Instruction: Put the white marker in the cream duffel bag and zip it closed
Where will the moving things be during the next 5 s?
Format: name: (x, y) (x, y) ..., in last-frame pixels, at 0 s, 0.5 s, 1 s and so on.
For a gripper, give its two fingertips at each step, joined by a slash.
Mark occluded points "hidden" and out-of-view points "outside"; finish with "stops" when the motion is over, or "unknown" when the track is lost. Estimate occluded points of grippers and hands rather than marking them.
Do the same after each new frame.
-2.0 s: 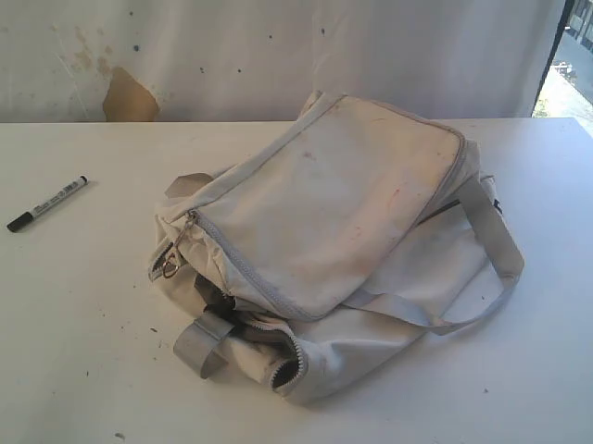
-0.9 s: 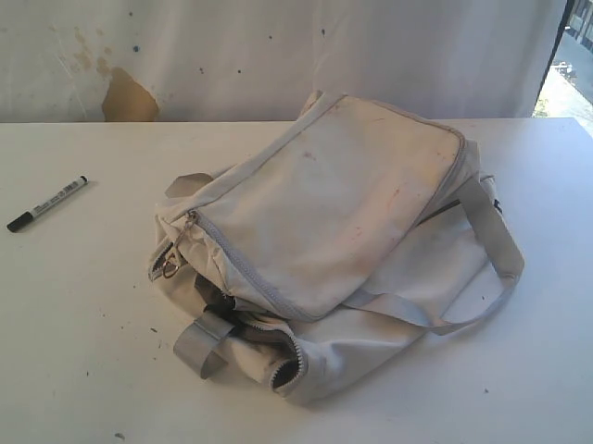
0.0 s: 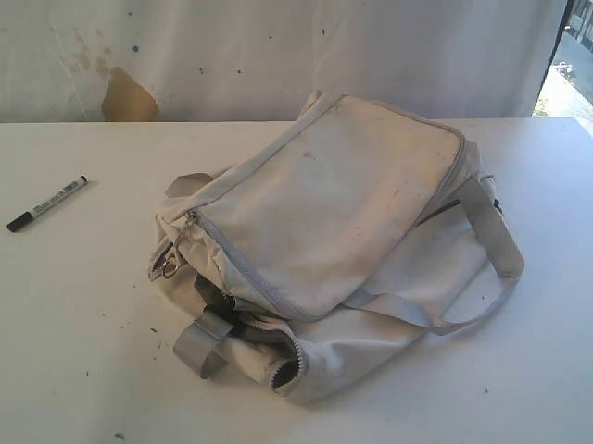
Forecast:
robot's left gripper: outside outside outside/(51, 179) (63, 193)/(119, 185) (102, 174)/(152, 158) (148, 193)/(192, 172) (143, 209)/(192, 176) (166, 217)/(197, 188) (193, 201)/(194, 200) (188, 219)/(190, 218) (189, 220)/(190, 219)
robot's right gripper: outside (516, 195)/(571, 198) (319, 227)/(378, 228) (149, 245)/(217, 247) (113, 272)/(180, 270) (109, 268)/(176, 273) (113, 294)/(178, 297) (116, 283)/(181, 287) (130, 257)/(193, 259) (101, 273)/(162, 276) (115, 276)/(174, 273)

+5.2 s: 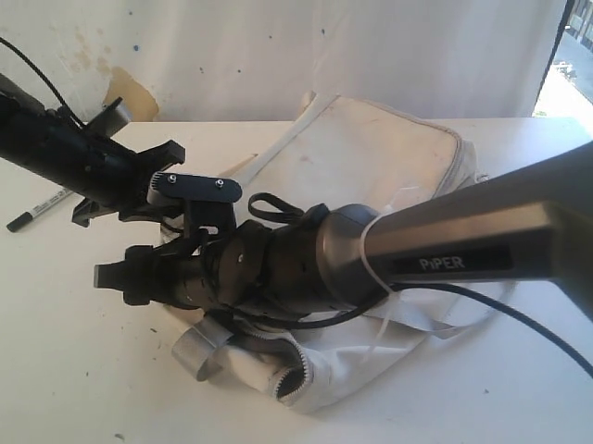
cream duffel bag: (328, 252) (328, 252) (326, 252) (323, 254) (319, 255) (315, 255) (311, 256) stops
robot's left gripper: (188, 220)/(189, 220) (188, 220)/(190, 219) (187, 220)/(188, 219) (167, 218)/(168, 218) (157, 210)/(158, 209) (156, 207)/(158, 206) (161, 197)/(162, 196) (131, 227)/(173, 174) (102, 179)/(152, 143) (143, 152)/(169, 180) (207, 181)/(212, 246)
robot's right gripper: (126, 275)/(184, 274) (145, 255)/(200, 254) (165, 259)/(187, 259) (133, 281)/(157, 278) (164, 290)/(186, 290) (235, 329)/(257, 327) (363, 308)/(384, 299) (356, 250)/(359, 249) (348, 247)/(350, 246) stops

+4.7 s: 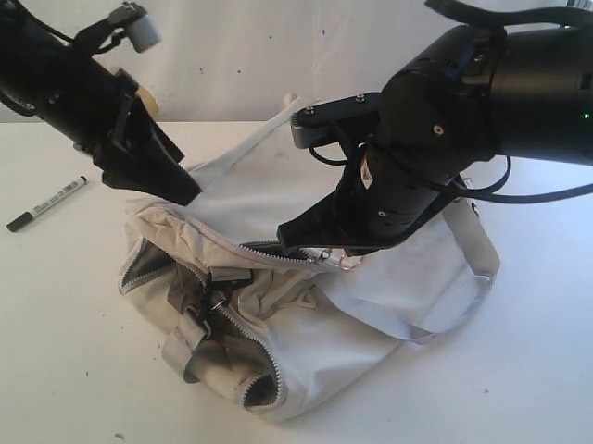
cream duffel bag: (309, 256) (309, 256) (309, 256) (310, 256) (306, 255) (302, 255) (294, 255) (273, 257) (268, 264) (267, 271) (266, 271)
robot's left gripper: (179, 161)/(196, 203) (230, 190)/(231, 264) (246, 190)/(258, 263) (260, 225)/(274, 279) (263, 240)/(264, 242) (255, 223)/(256, 225) (250, 202)/(251, 205) (217, 178)/(219, 181) (214, 193)/(215, 195) (184, 234)/(185, 237) (179, 235)/(179, 237)
robot's right gripper: (349, 248)/(351, 247) (347, 246)/(349, 245) (341, 241)/(344, 241) (341, 241)/(343, 241) (343, 240)/(346, 240) (389, 216)/(392, 216) (350, 246)/(352, 246) (383, 214)/(385, 214) (438, 174)/(441, 174) (458, 153)/(460, 152) (443, 147)/(446, 147)

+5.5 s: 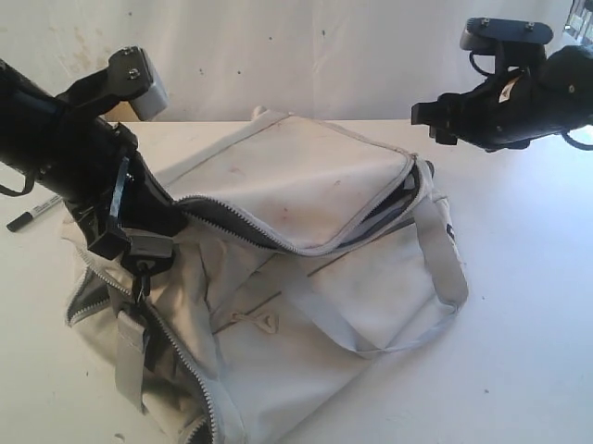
cream duffel bag: (265, 271) (267, 274) (267, 274) (267, 274) (267, 274) (267, 274) (267, 274) (258, 259) stops
robot's left gripper: (182, 223)/(183, 227) (177, 181)/(207, 231) (183, 192)/(213, 236) (205, 244)/(217, 314) (246, 251)/(245, 330) (259, 298)/(256, 336) (270, 221)/(271, 224) (151, 98)/(154, 99) (140, 101)/(143, 102) (142, 97)/(168, 110) (122, 102)/(188, 130)
robot's right gripper: (433, 130)/(479, 133) (397, 172)/(437, 173) (354, 181)/(387, 181) (370, 166)/(407, 167) (421, 183)/(464, 182) (422, 179)/(465, 179) (423, 179)/(466, 178) (423, 178)/(466, 177) stops

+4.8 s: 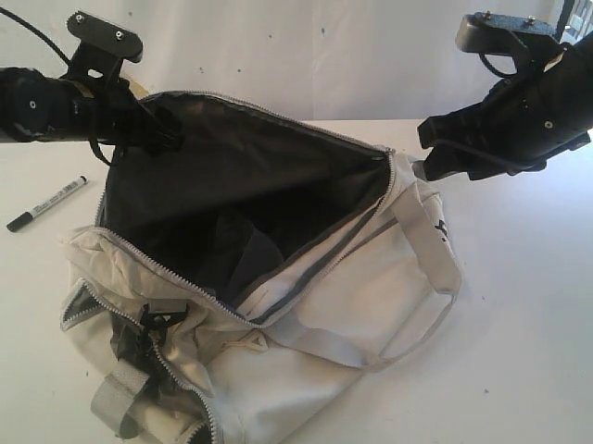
white marker: (47, 203) (47, 203) (47, 203) (47, 203) (47, 203) (45, 203) (36, 195) (22, 165) (11, 124) (9, 88) (132, 114)
robot's left gripper: (127, 104)/(188, 131) (120, 71)/(191, 89) (73, 87)/(151, 96) outside/(21, 113) outside/(57, 160) (10, 210)/(74, 206) (38, 211)/(49, 210) (8, 158)/(20, 158) outside outside (122, 119)/(133, 128)
robot's right gripper: (424, 174)/(465, 174) (424, 174)/(465, 174) (424, 179)/(465, 179) (424, 180)/(465, 180) (425, 190)/(466, 190) stops

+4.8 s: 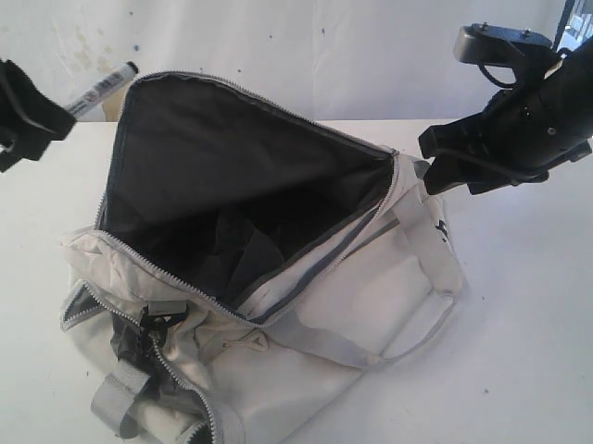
white marker: (76, 108) (184, 140) (223, 187) (230, 217) (228, 232) (228, 232) (228, 232) (228, 232) (227, 233) (225, 235) (221, 241)
cream duffel bag: (258, 260) (258, 260) (258, 260) (258, 260) (258, 260) (258, 260) (258, 260) (258, 260) (258, 259) (259, 263) (262, 277)
robot's left gripper: (58, 118)/(70, 127) (191, 136)/(201, 144) (216, 201)/(223, 210) (213, 194)/(233, 217) (211, 184)/(240, 212) (161, 108)/(221, 123) (52, 73)/(117, 67) (117, 105)/(167, 91) (152, 109)/(154, 108) (161, 93)/(162, 94) (197, 183)/(197, 184)
robot's right gripper: (425, 188)/(466, 188) (425, 189)/(466, 189) (425, 188)/(466, 188) (424, 183)/(466, 183) (424, 183)/(466, 183) (424, 183)/(466, 183) (424, 183)/(466, 183) (424, 183)/(466, 183) (424, 184)/(466, 184) (424, 181)/(466, 186) (440, 168)/(483, 173)

